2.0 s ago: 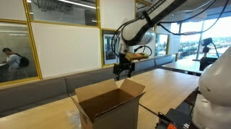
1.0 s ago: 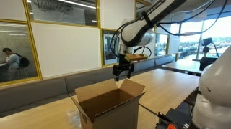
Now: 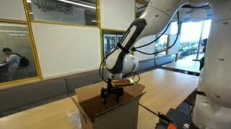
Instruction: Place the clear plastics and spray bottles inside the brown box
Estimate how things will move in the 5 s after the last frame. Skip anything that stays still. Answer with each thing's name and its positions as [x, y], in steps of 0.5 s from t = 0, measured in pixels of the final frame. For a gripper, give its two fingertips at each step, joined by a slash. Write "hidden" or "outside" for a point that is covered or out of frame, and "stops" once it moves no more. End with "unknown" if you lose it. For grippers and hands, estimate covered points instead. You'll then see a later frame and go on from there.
brown cardboard box: [108, 111] [108, 111] [109, 111] [115, 111] [125, 110] [134, 107] [139, 104] [140, 102] [141, 100] stops
gripper: [116, 102]/[105, 104] [119, 113]/[109, 119] [125, 115]/[115, 123] [134, 111]/[125, 119] [147, 107]/[139, 114] [154, 100]/[146, 106] [155, 96]/[147, 101] [154, 93]/[146, 97] [150, 87]/[142, 91] [141, 74]/[133, 78] [132, 67]/[123, 71]

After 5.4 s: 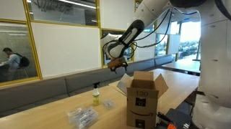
brown cardboard box: [142, 100] [143, 100] [143, 100] [144, 100] [142, 98] [142, 97] [148, 98] stops
gripper: [126, 70]/[117, 73] [117, 76]/[107, 79] [110, 86]/[100, 89] [112, 98]/[104, 102] [111, 100]/[104, 105] [114, 100]/[107, 105] [112, 94]/[105, 99] [114, 96]/[107, 101] [114, 100]/[107, 105] [113, 103]/[107, 106] [111, 105]/[109, 107]

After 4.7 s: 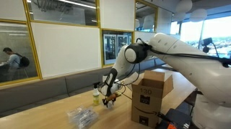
small clear plastic bag: [110, 105] [110, 105] [109, 95] [117, 82] [127, 69] [140, 67] [149, 71] [154, 82] [154, 89] hidden hidden
gripper: [113, 104]/[107, 107] [111, 105]/[109, 106] [109, 96]/[108, 96] [111, 80]/[110, 80] [127, 68]/[126, 69] [143, 63]/[141, 64] [154, 71]/[152, 72] [157, 82]/[155, 82] [155, 91]/[153, 91] [158, 95]/[150, 96] [157, 89]/[147, 91]

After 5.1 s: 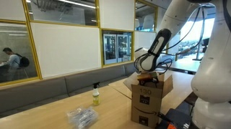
gripper: [156, 87]/[145, 88] [145, 76]/[135, 79] [134, 71]/[124, 73] [120, 76]/[111, 77] [105, 85]/[94, 86] [99, 96]/[87, 96] [94, 108]/[82, 108] [93, 111]/[82, 110] [95, 111]/[86, 109] [94, 115]/[85, 113] [91, 119]/[84, 118]

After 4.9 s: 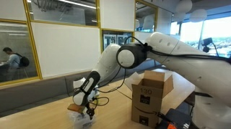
large clear plastic air pillows: [82, 119] [84, 121] [88, 113] [96, 99] [102, 84] [122, 71] [140, 64] [154, 66] [159, 76] [158, 83] [157, 87]
gripper: [92, 118]/[84, 117] [89, 120]/[86, 119] [92, 111]/[91, 111] [100, 96]/[99, 96] [107, 79]/[106, 79] [126, 64]/[124, 64] [144, 56]/[143, 56] [156, 59]/[154, 59] [162, 71]/[161, 71] [160, 79]/[158, 79] [157, 83]/[152, 83]

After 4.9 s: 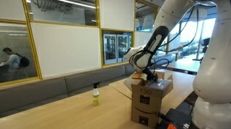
large clear plastic air pillows: [157, 86] [155, 90] stops
gripper: [157, 82]/[154, 82] [156, 82]/[148, 82] [151, 75]/[142, 76] [141, 66]/[132, 67] [127, 68]/[116, 67] [112, 79]/[100, 76] [92, 98]/[77, 96] outside outside outside outside

